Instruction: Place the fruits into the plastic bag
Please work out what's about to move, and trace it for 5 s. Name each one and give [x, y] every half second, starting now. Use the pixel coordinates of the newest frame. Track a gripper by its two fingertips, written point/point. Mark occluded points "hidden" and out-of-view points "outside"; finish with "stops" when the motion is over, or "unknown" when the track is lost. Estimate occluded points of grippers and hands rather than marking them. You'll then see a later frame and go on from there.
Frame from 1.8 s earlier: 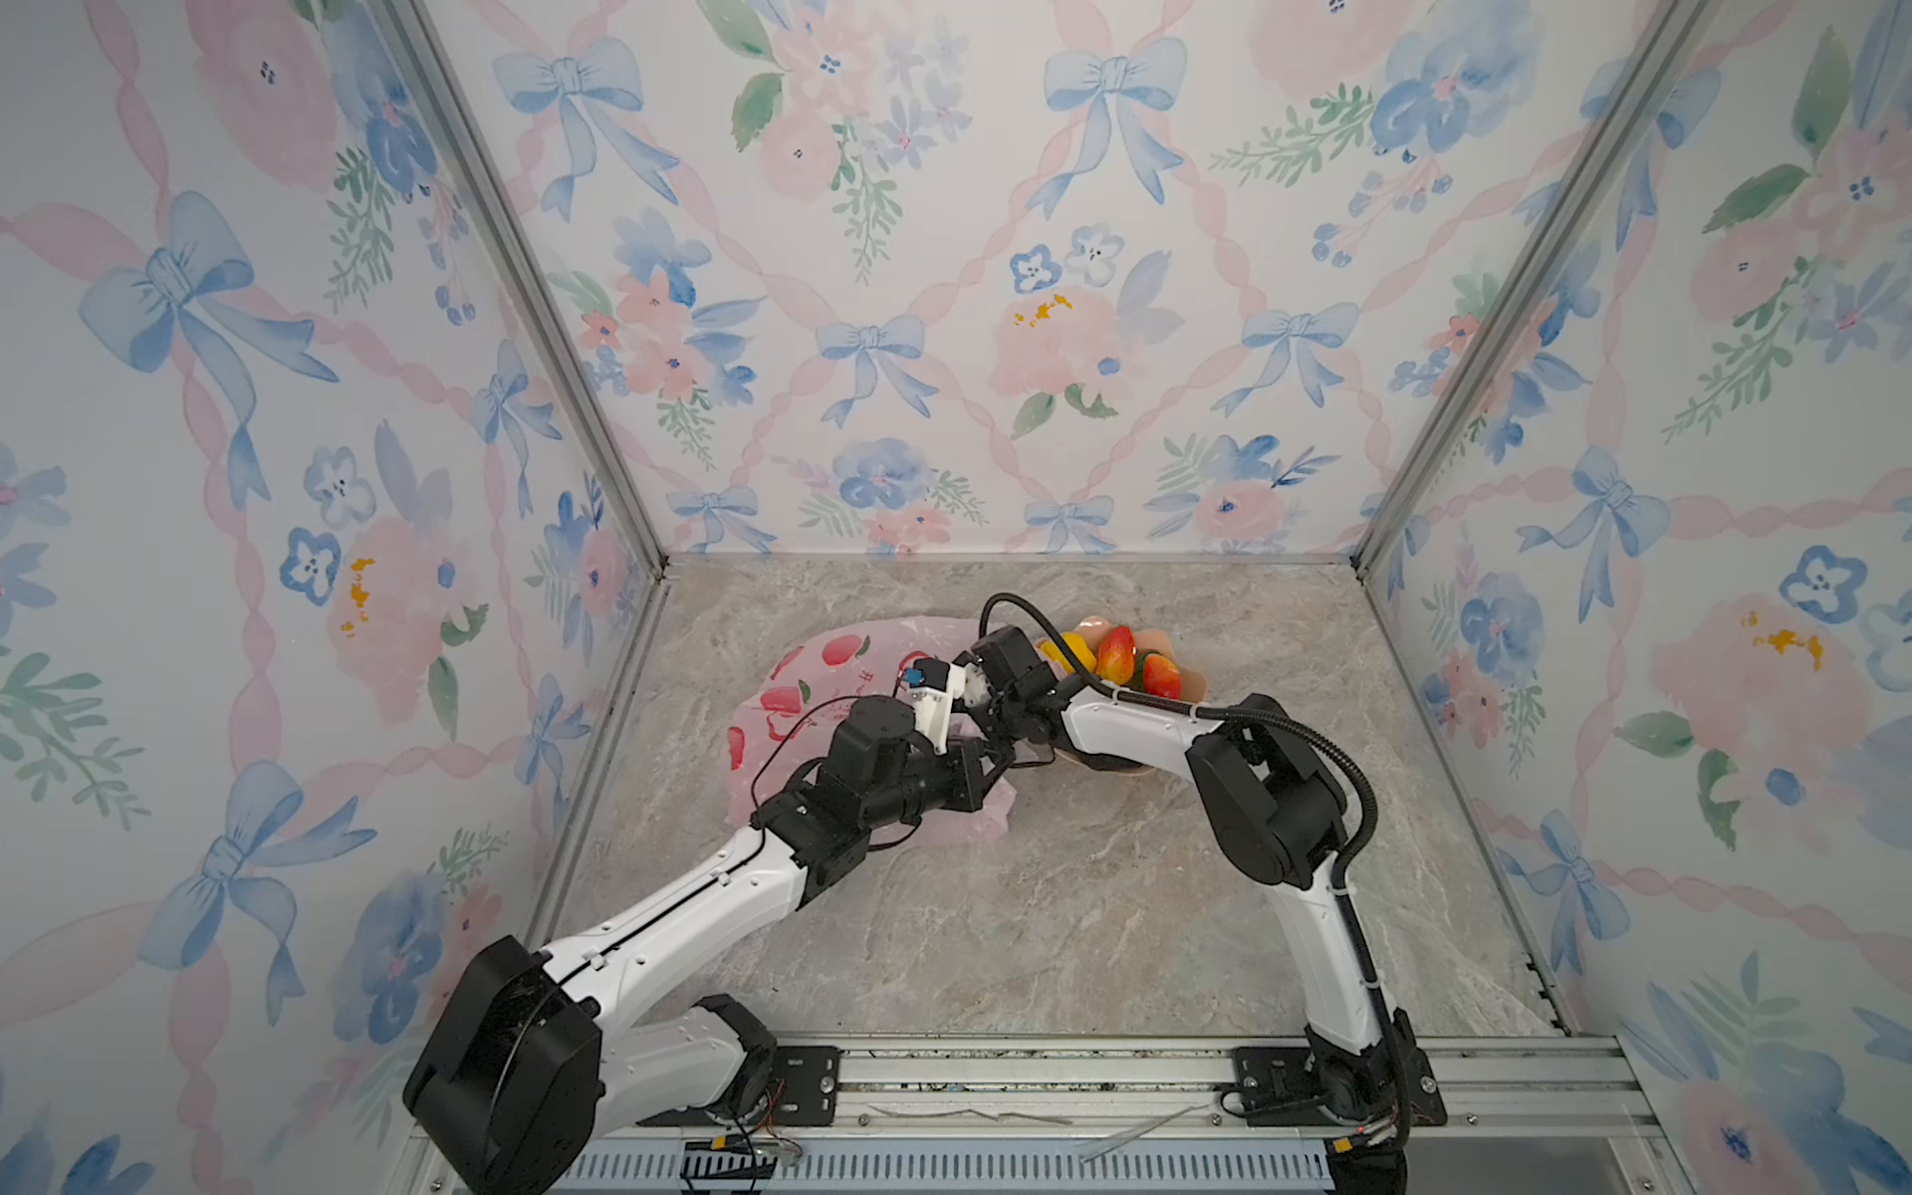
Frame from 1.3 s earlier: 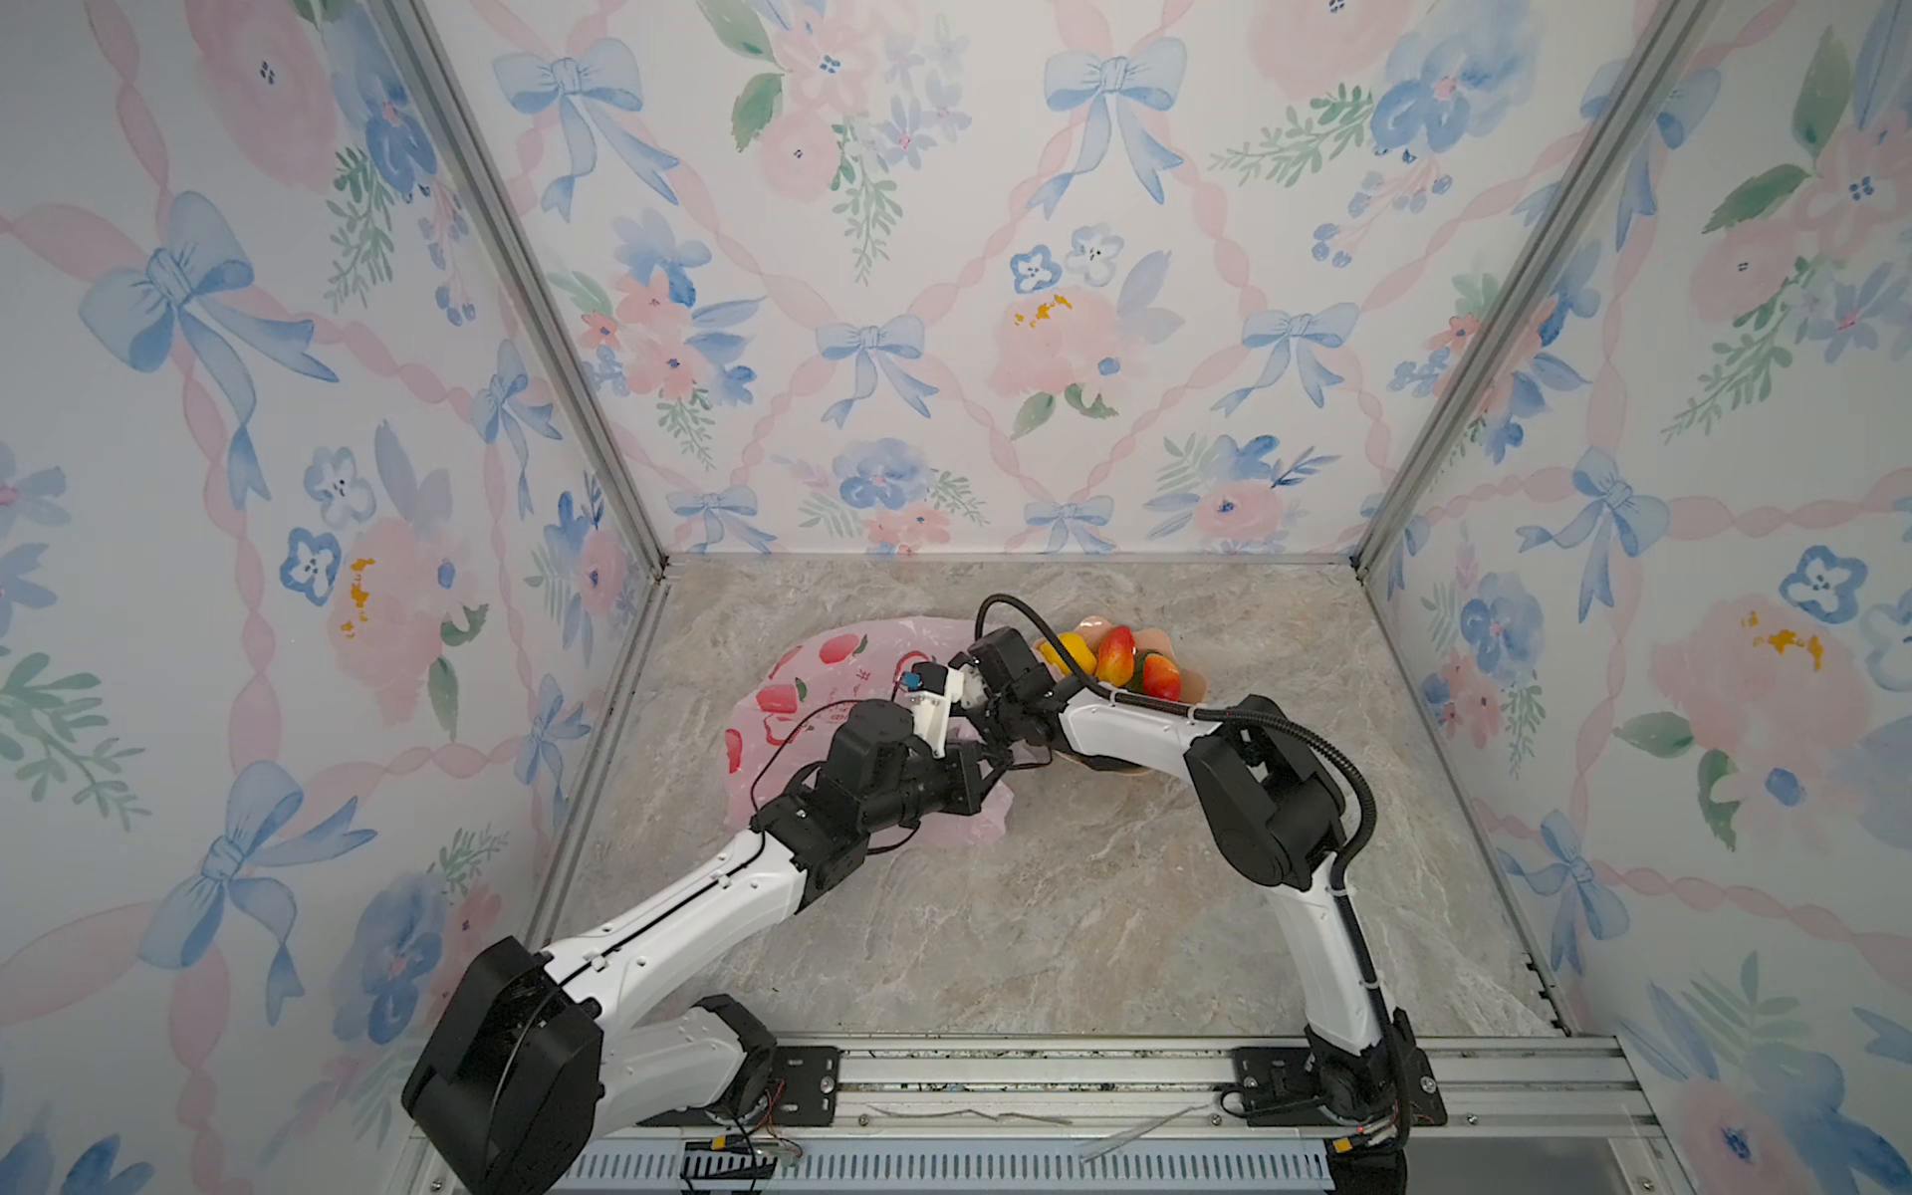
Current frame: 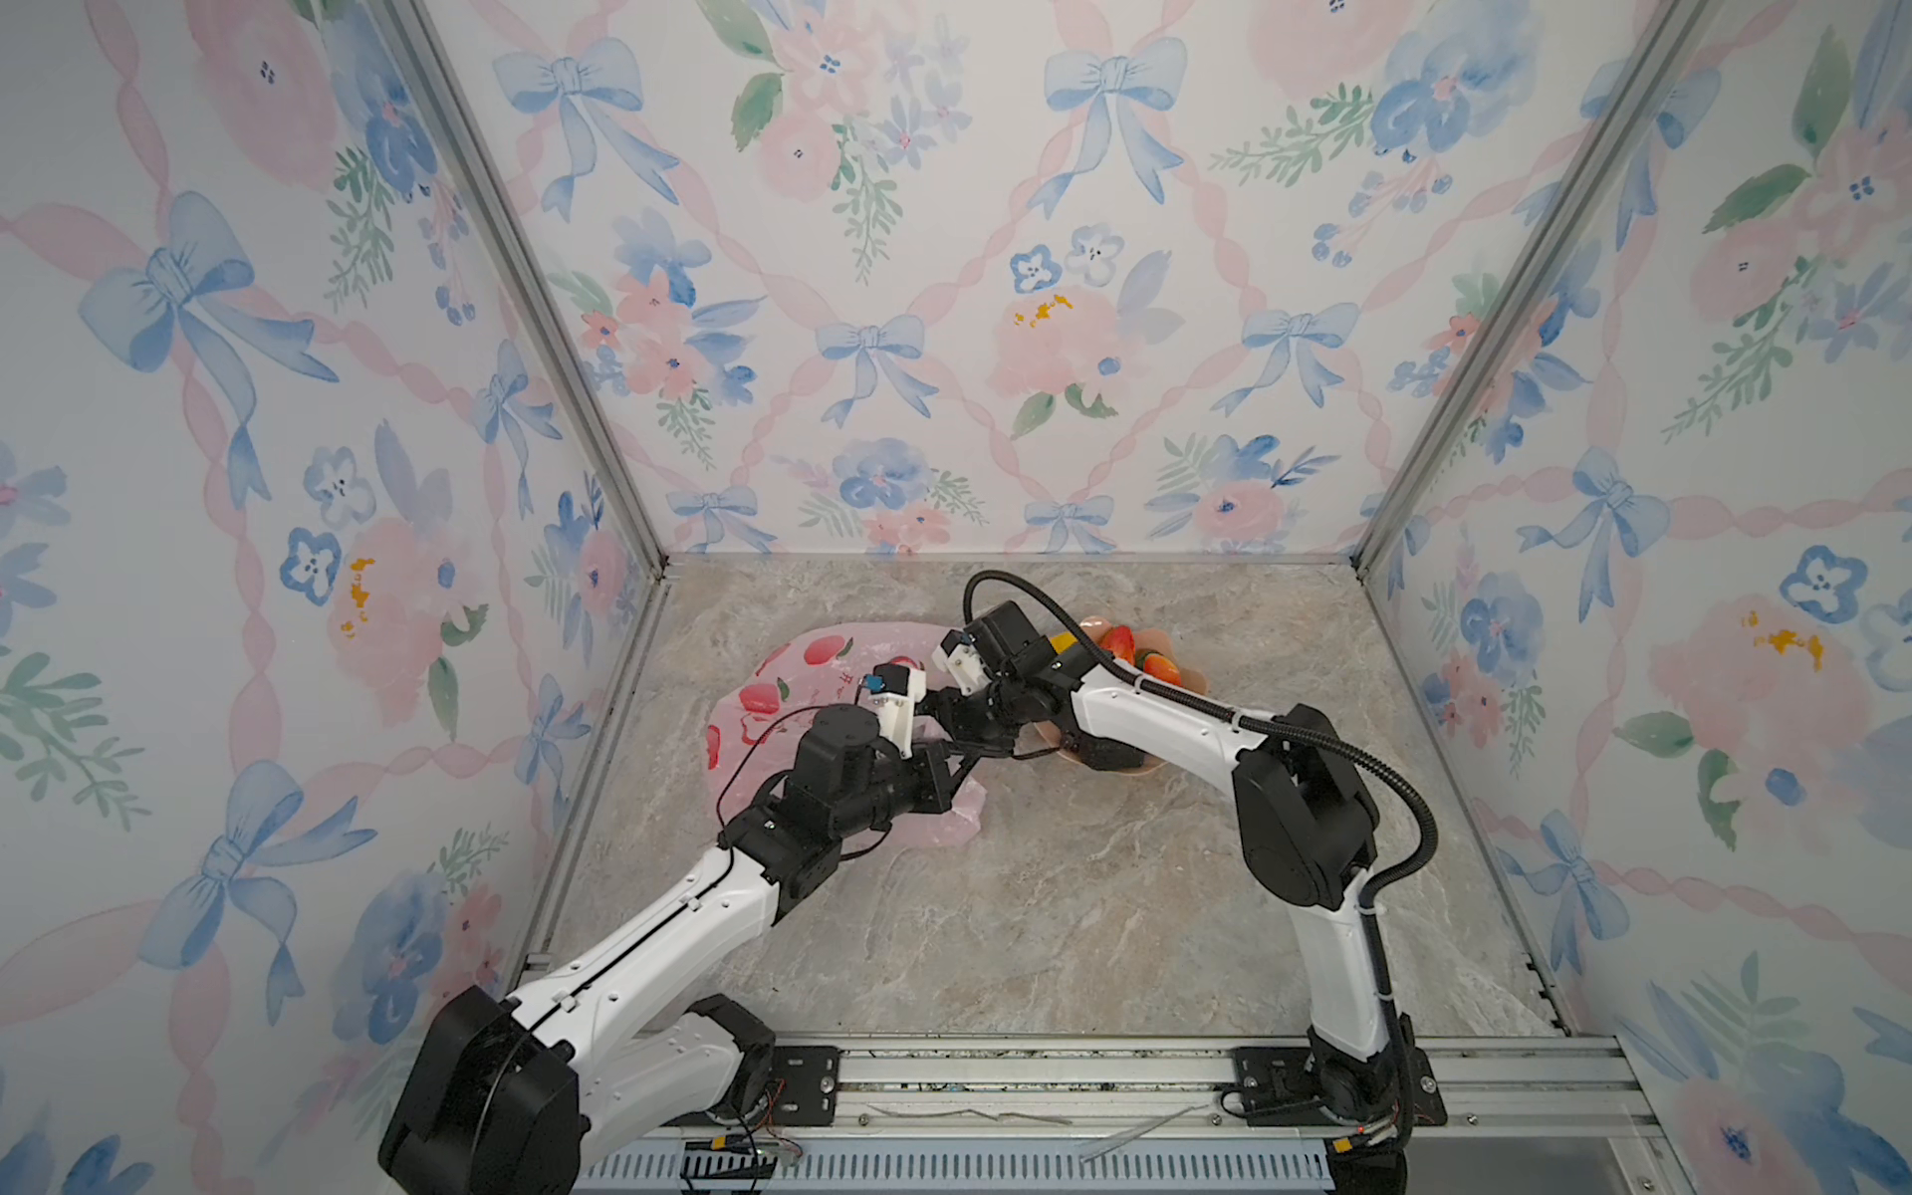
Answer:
round red fruit: [1159, 681] [1159, 681] [1159, 681] [1159, 681] [1159, 681] [1159, 681] [1159, 681] [1162, 684] [1159, 659] [1063, 692] hidden
robot's right gripper: [895, 744]/[948, 751] [923, 734]/[981, 730] [997, 690]/[1061, 681] [1086, 662]/[1156, 656] [1131, 672]/[1198, 670] [1144, 680]/[1199, 681] [1143, 682]/[1184, 684] [1147, 687]/[1181, 689] [1145, 656]/[1178, 660] [1046, 694]/[1071, 695] [968, 753]/[990, 750]

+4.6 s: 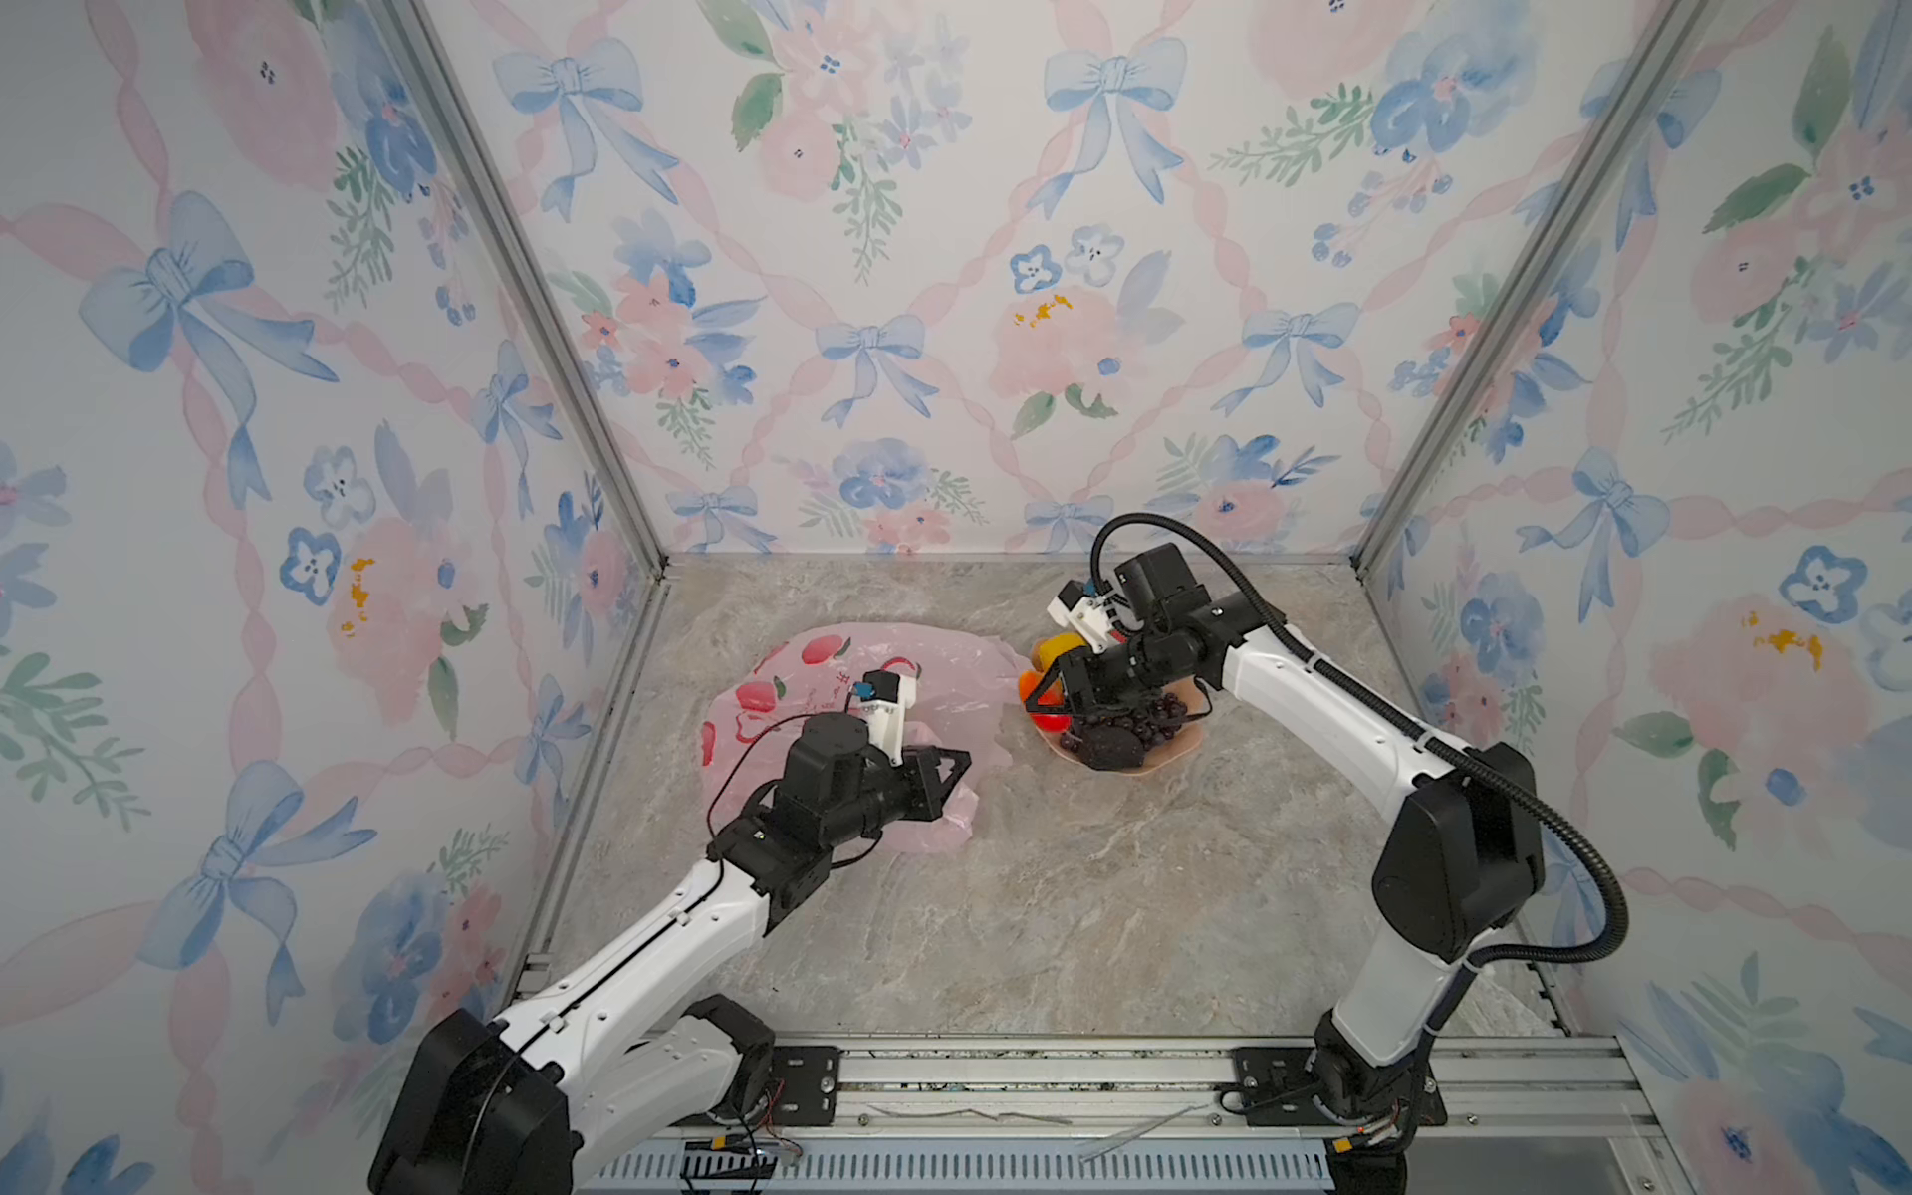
robot's right gripper: [1028, 707]/[1052, 707] [958, 761]/[981, 759] [914, 771]/[934, 774] [878, 733]/[898, 744] [860, 735]/[887, 752] [866, 733]/[904, 752] [885, 718]/[927, 731] [931, 665]/[971, 681] [946, 613]/[972, 640] [959, 669]/[1005, 689] [1048, 726]/[1112, 723]

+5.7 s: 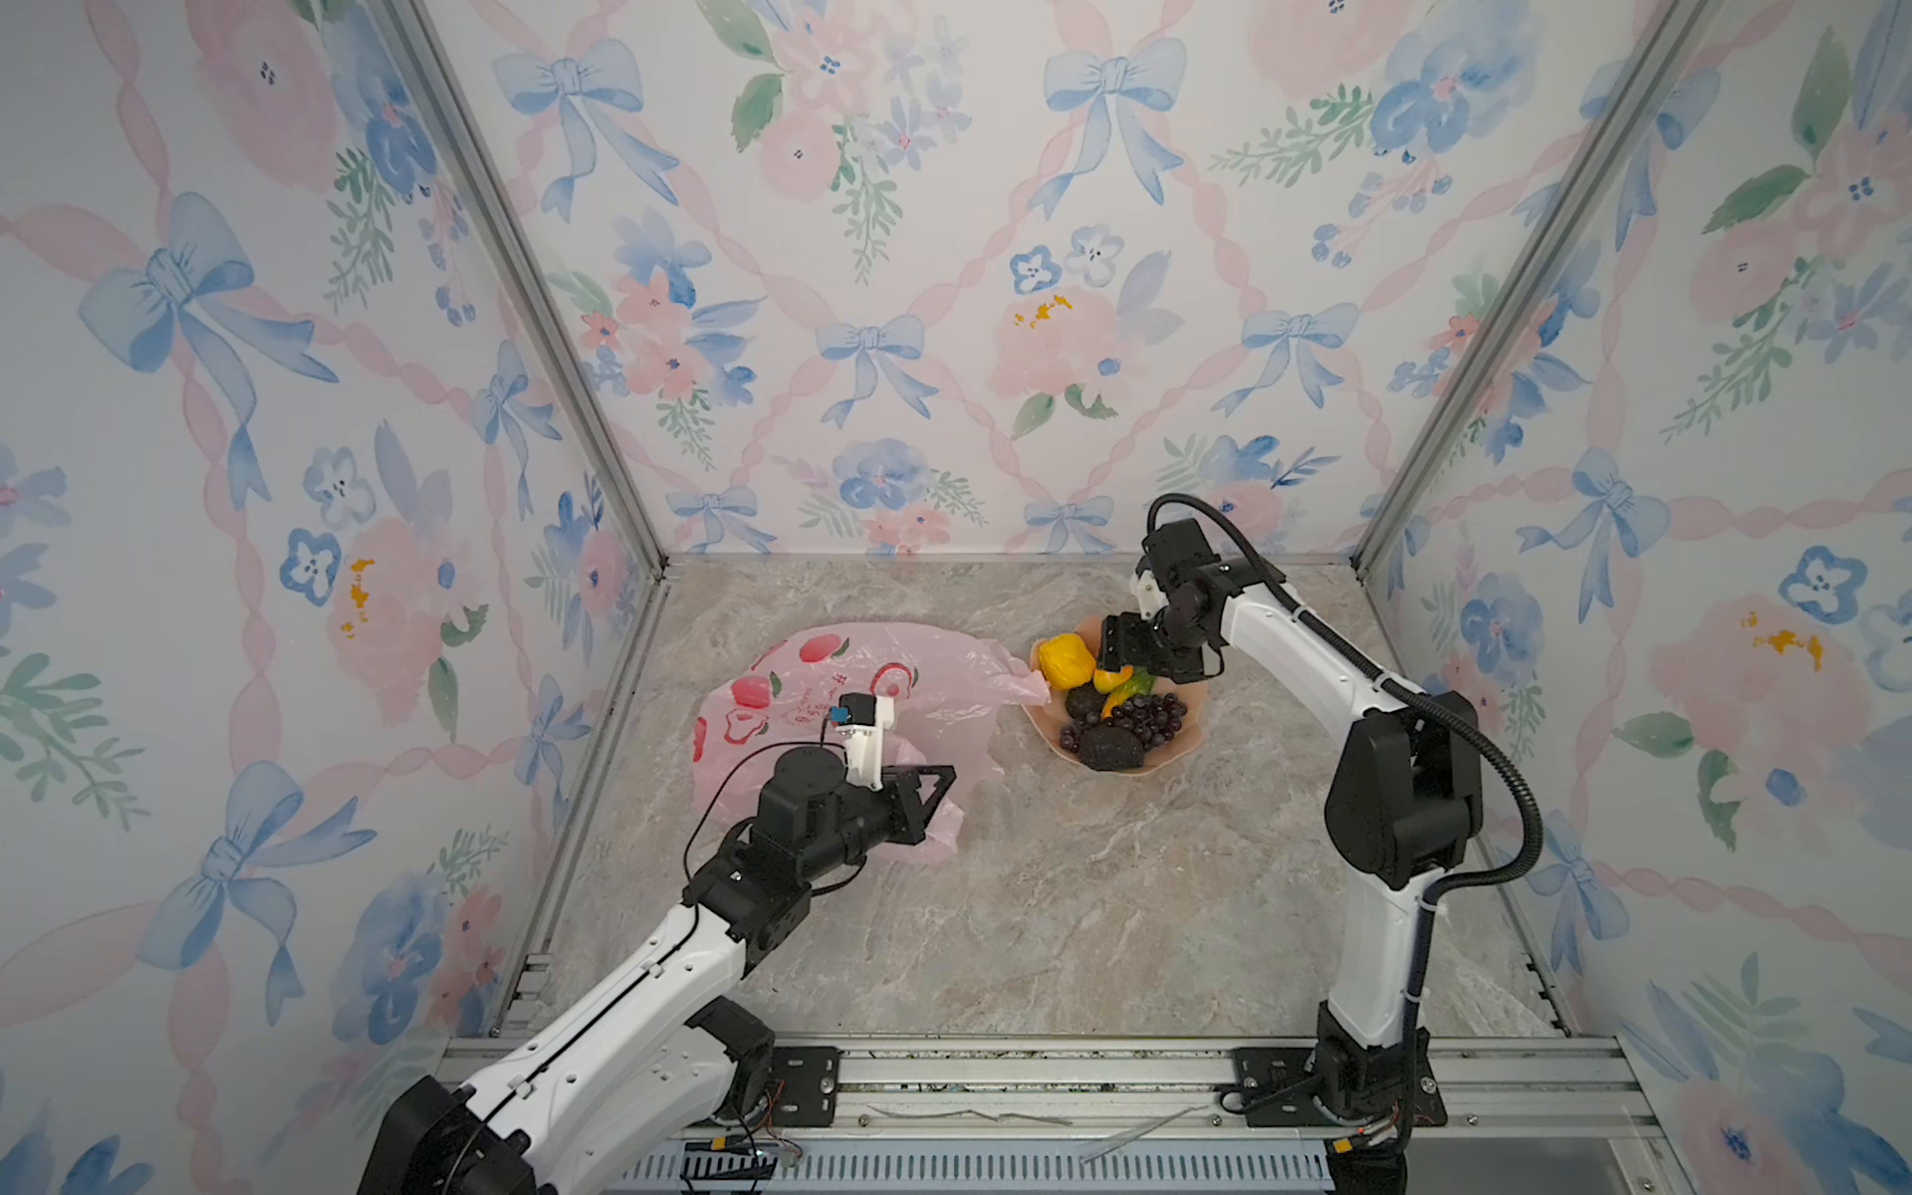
red-orange mango: [1114, 657] [1114, 657] [1114, 658] [1114, 661] [1120, 657] [1109, 661] [1040, 709] [970, 757] hidden hidden hidden
robot's right gripper: [1100, 663]/[1155, 669] [1100, 641]/[1145, 648] [1098, 637]/[1138, 644] [1092, 642]/[1124, 647] [1100, 643]/[1123, 647] [1118, 624]/[1137, 633] [999, 678]/[1015, 682] [927, 745]/[942, 747] [886, 753]/[902, 757] [871, 711]/[886, 720] [868, 702]/[896, 718]

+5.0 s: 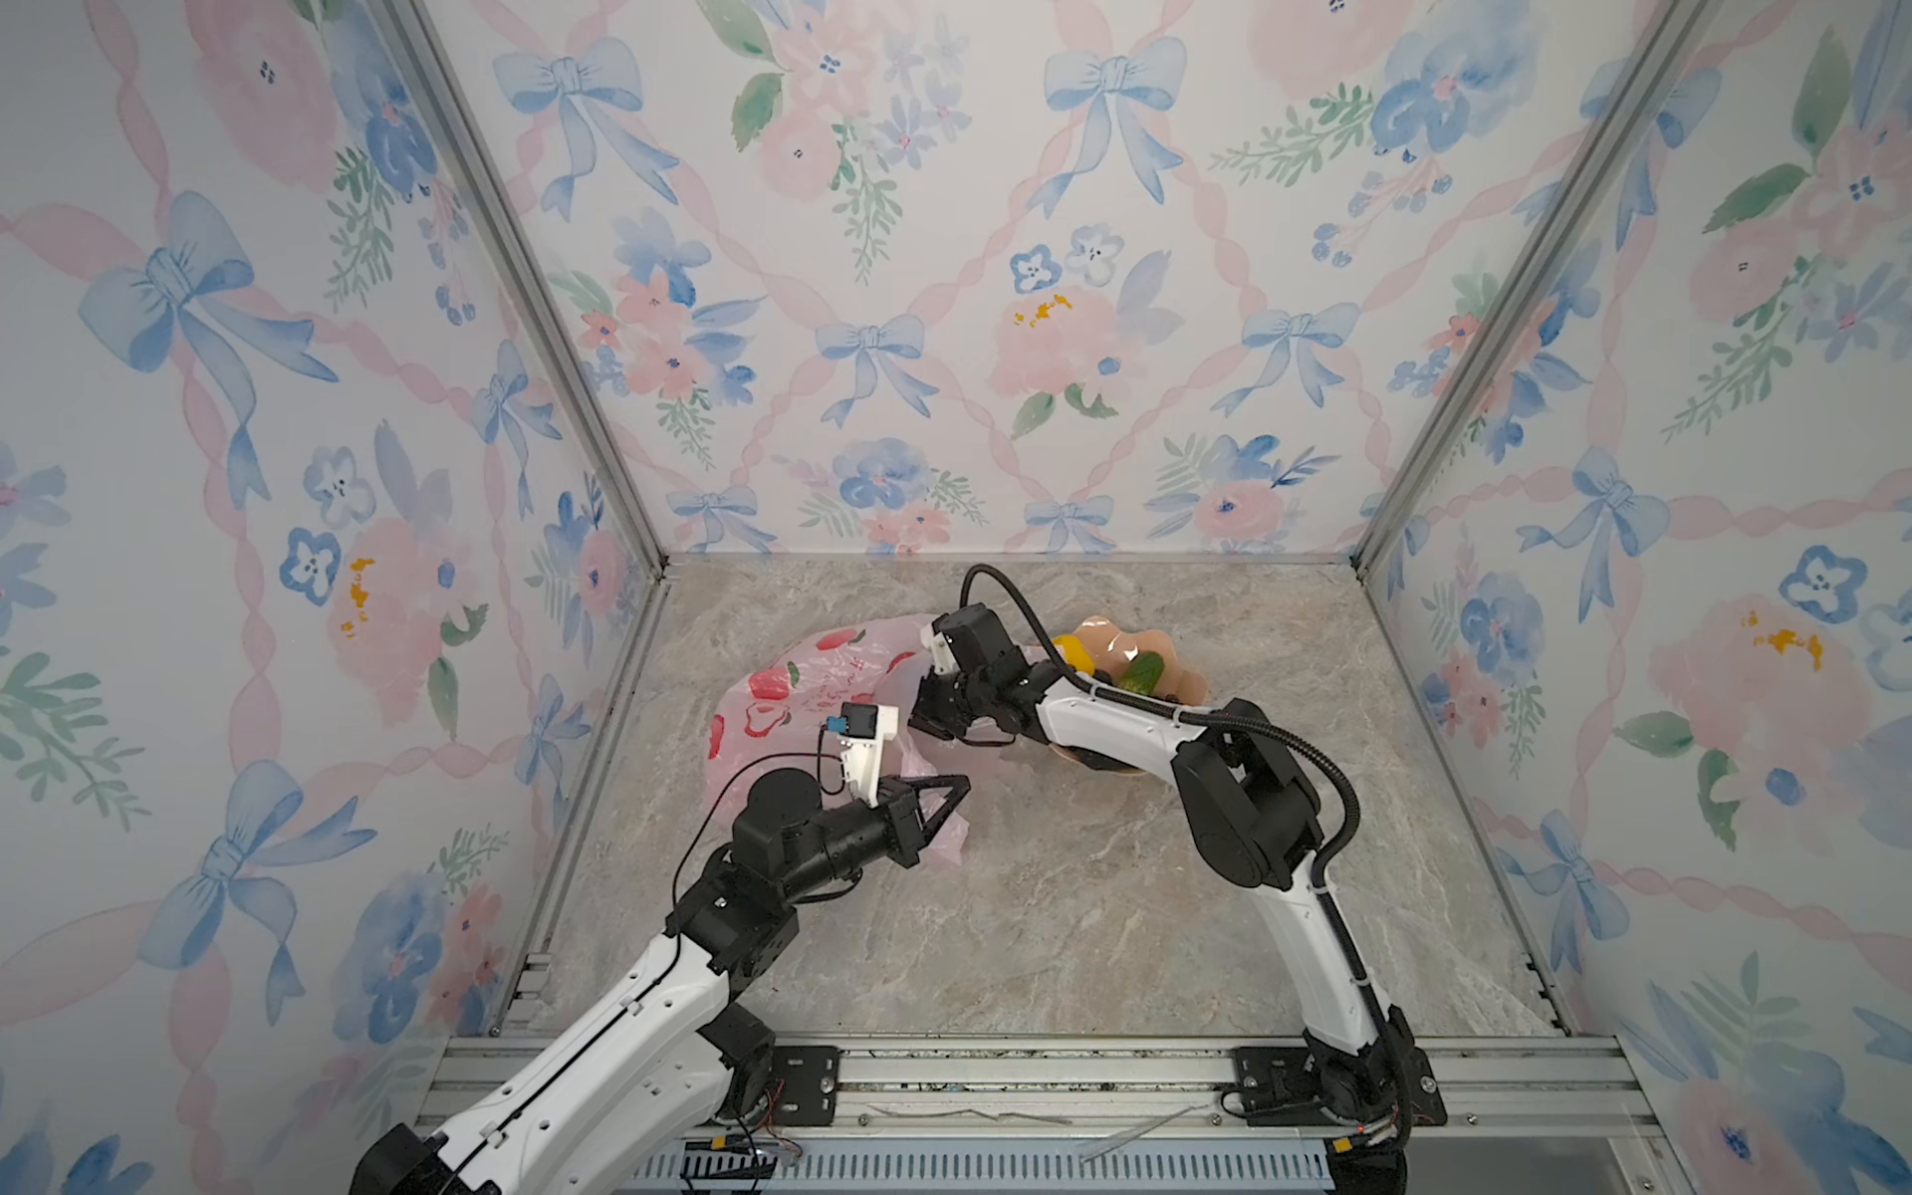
robot's left gripper: [966, 784]/[967, 784] [961, 779]/[962, 780] [956, 779]/[957, 779] [941, 776]/[942, 776] [927, 777]/[928, 777] stops
robot's right gripper: [868, 702]/[896, 718] [864, 707]/[902, 725] [866, 704]/[905, 718] [877, 699]/[920, 708] [893, 697]/[940, 702] [937, 698]/[988, 695] [1040, 673]/[1105, 665] [1056, 679]/[1120, 672] [1040, 660]/[1101, 653] [1036, 665]/[1095, 658] [1034, 669]/[1090, 663]

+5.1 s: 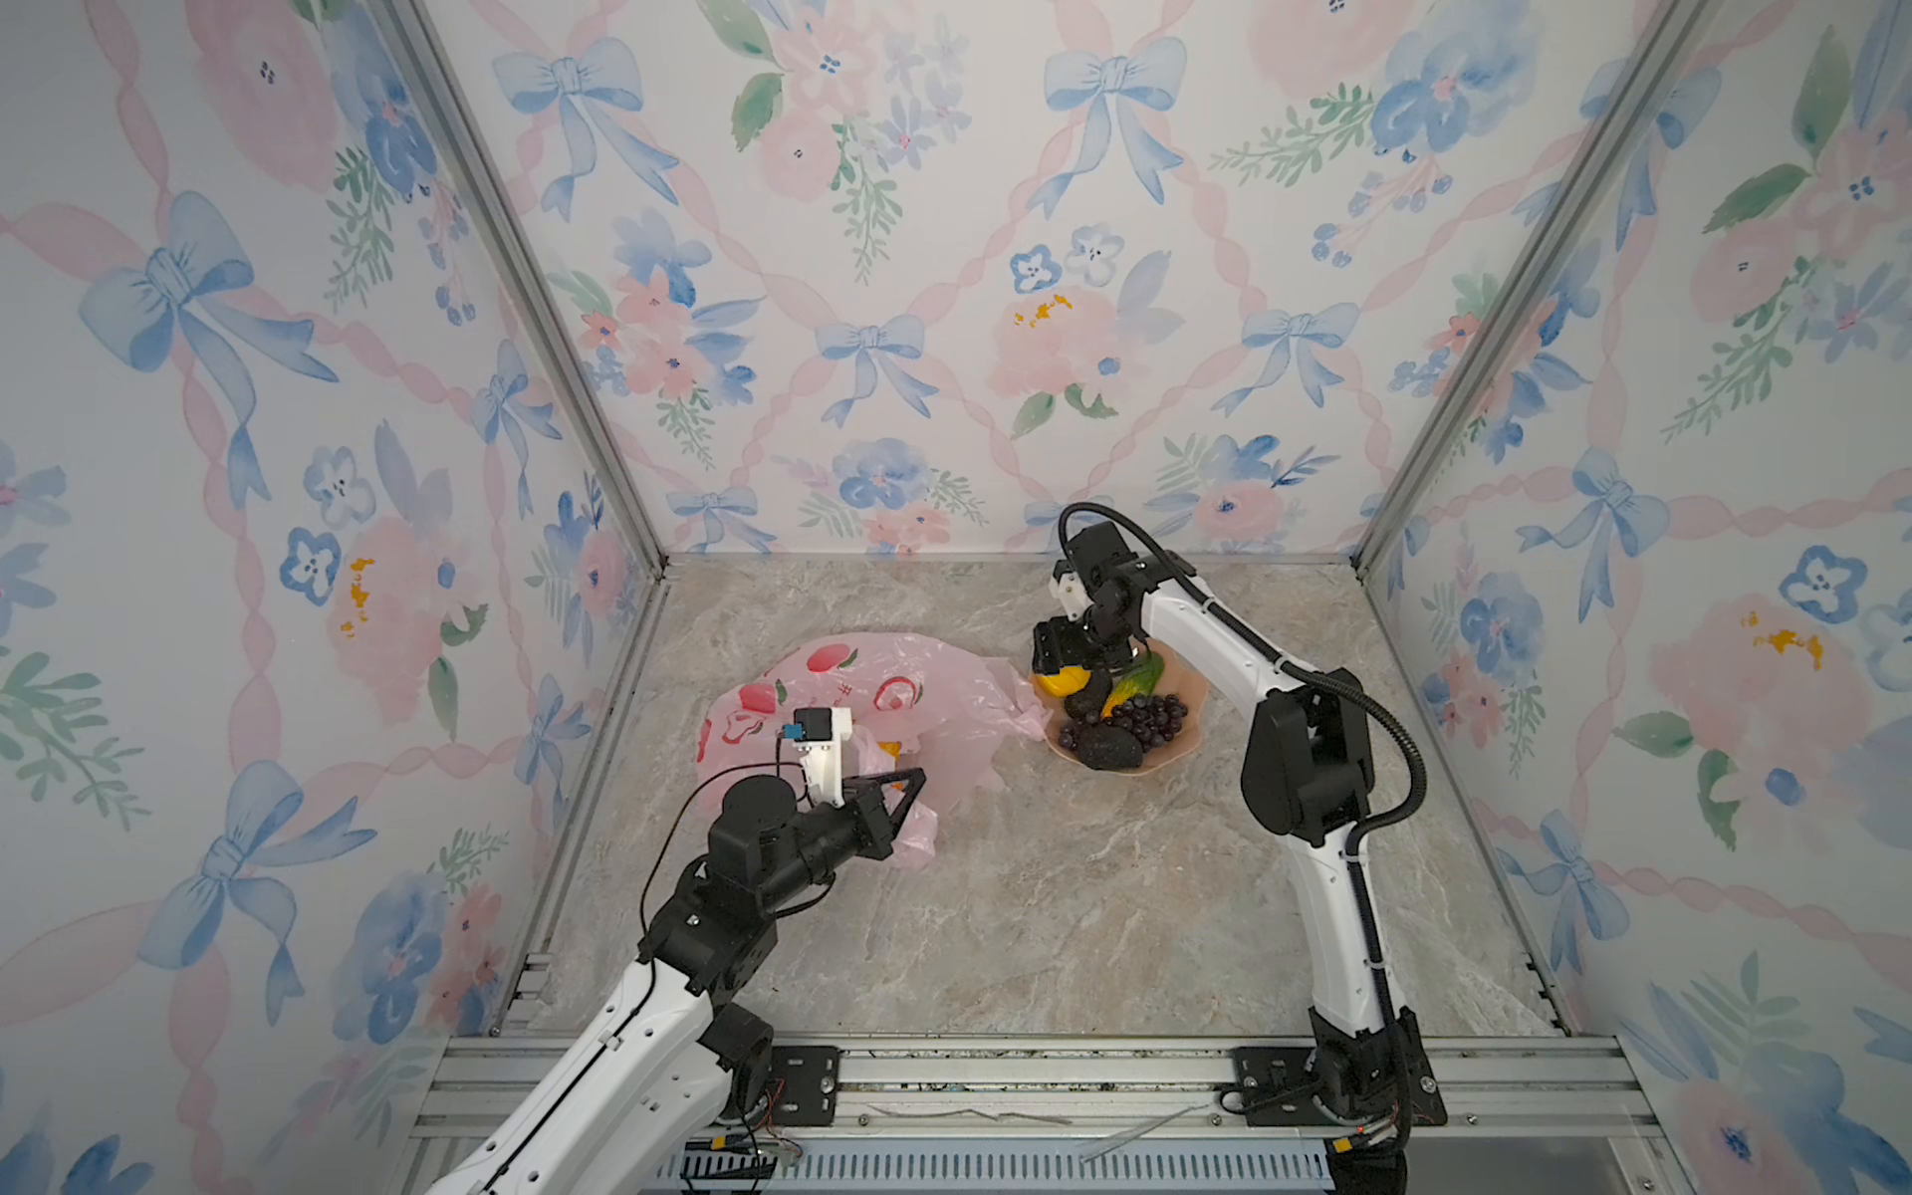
yellow fruit: [1064, 669] [1075, 660] [1099, 627] [1086, 597] [1020, 635] [953, 719] [923, 777] [896, 747] hidden hidden hidden
robot's right gripper: [1037, 667]/[1086, 663] [1047, 663]/[1087, 661] [1085, 614]/[1118, 626] [1085, 579]/[1105, 600] [1010, 624]/[1029, 642] [934, 719]/[963, 729] [883, 780]/[915, 786] [853, 770]/[885, 782] [820, 718]/[847, 741] stops

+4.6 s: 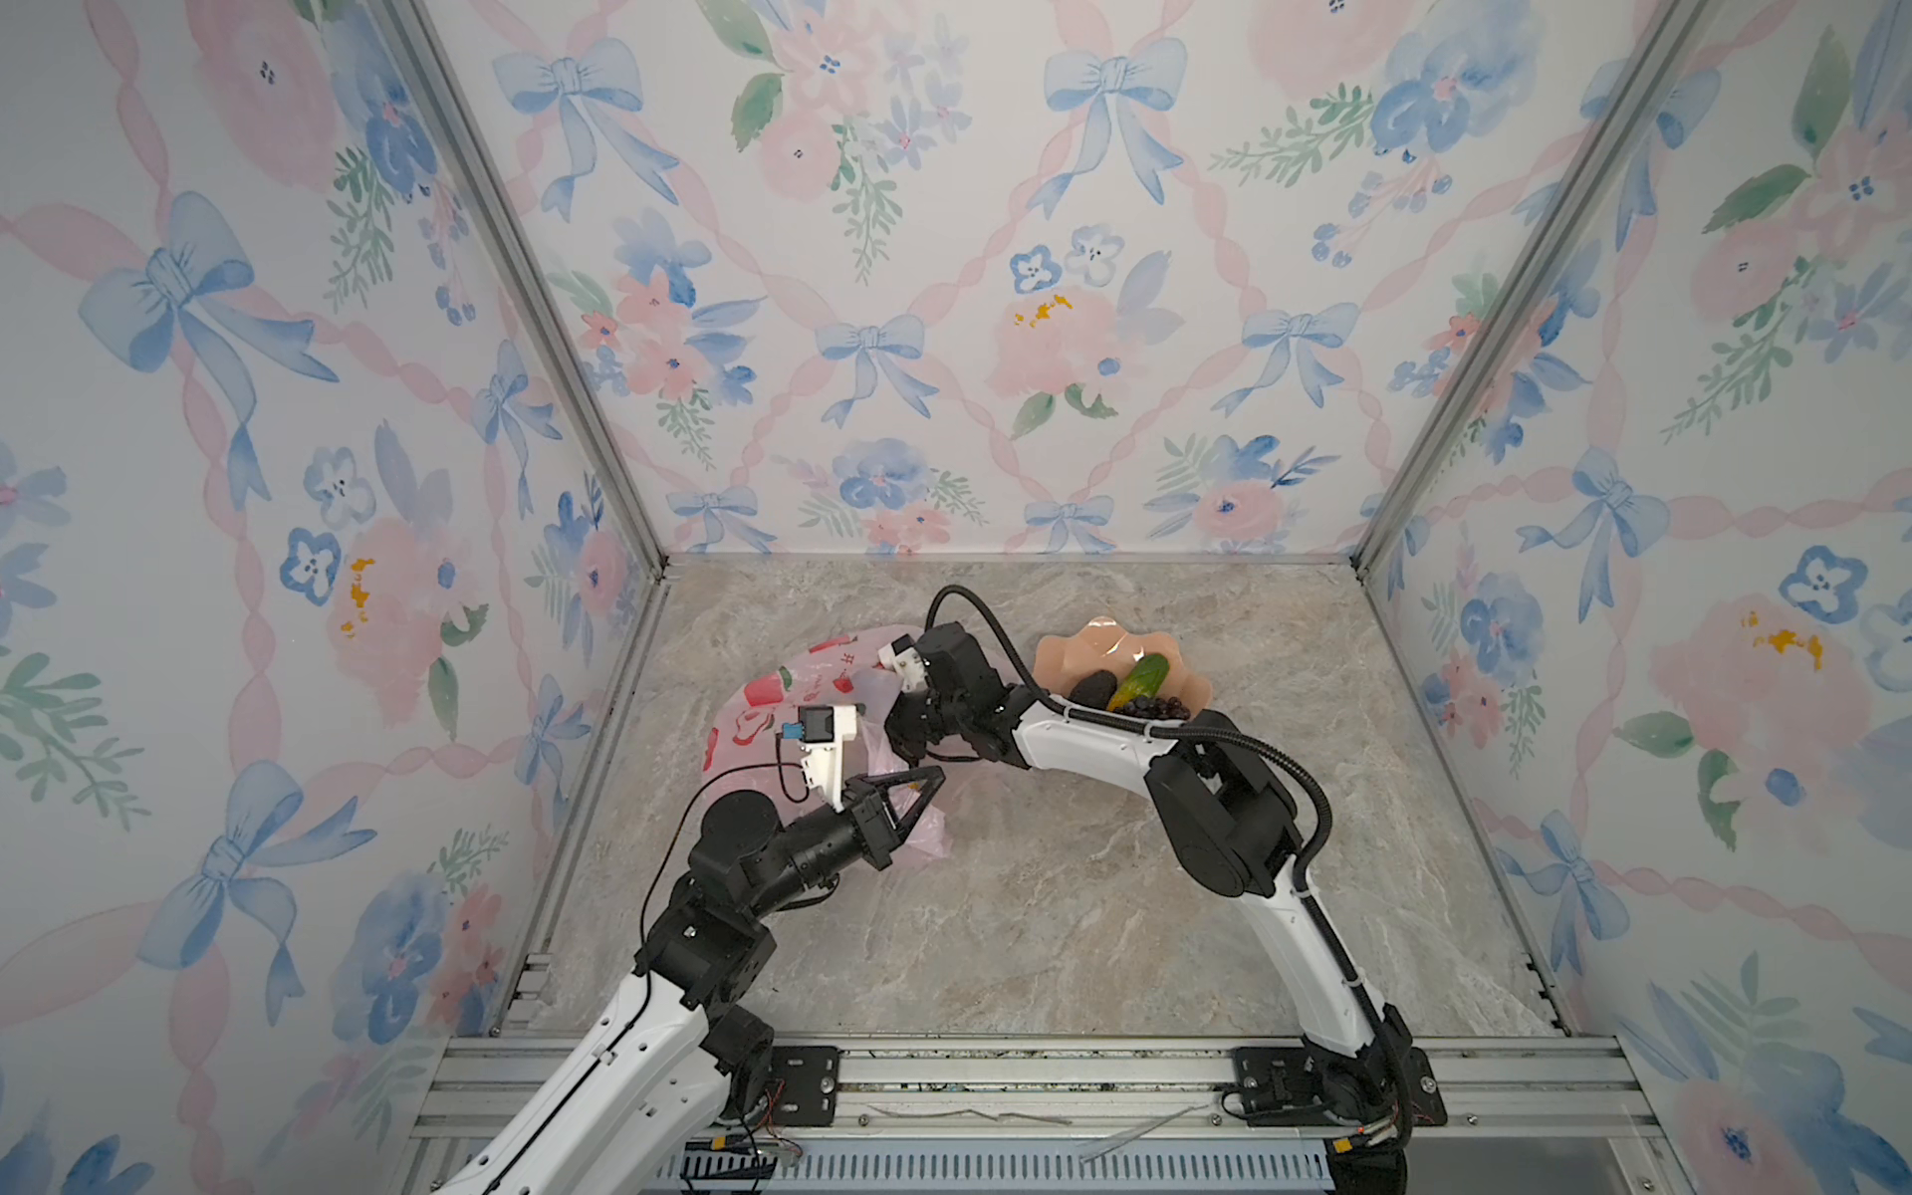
dark avocado: hidden hidden [1108, 744] [1108, 744] [1108, 744] [1108, 744] [1108, 744] [1108, 744] [1099, 744] [1105, 741] [1099, 702]
robot's left gripper: [941, 775]/[942, 775] [941, 775]/[942, 775] [909, 773]/[910, 773] stops
robot's right gripper: [815, 713]/[853, 746] [817, 720]/[859, 750] [839, 722]/[890, 737] [898, 736]/[959, 730] [1024, 691]/[1090, 683] [1087, 748]/[1160, 744] [1076, 764]/[1146, 760] [1077, 763]/[1146, 760] [1070, 753]/[1140, 752] [1080, 750]/[1134, 750] [1088, 708]/[1144, 711]

